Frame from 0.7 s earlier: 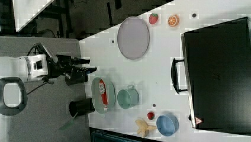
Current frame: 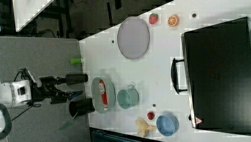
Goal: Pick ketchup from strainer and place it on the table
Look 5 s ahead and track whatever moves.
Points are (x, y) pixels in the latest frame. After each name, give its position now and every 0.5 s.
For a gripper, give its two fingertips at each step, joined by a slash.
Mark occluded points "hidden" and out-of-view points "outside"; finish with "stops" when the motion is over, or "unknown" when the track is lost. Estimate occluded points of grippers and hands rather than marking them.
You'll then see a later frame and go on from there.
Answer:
red ketchup bottle: (103, 94) (103, 94) (103, 94) (103, 94) (103, 94) (103, 94) (92, 94) (81, 93) (76, 90) (102, 72) (129, 64)
robot gripper: (83, 92)/(70, 80) (78, 96)/(70, 93) (82, 97)/(76, 98) (94, 95)/(88, 96) (106, 93)/(100, 93) (106, 93)/(102, 93) (96, 93)/(91, 93) (87, 92)/(80, 93) (83, 90)/(75, 90) (110, 74)/(101, 73) (137, 67)/(128, 65)

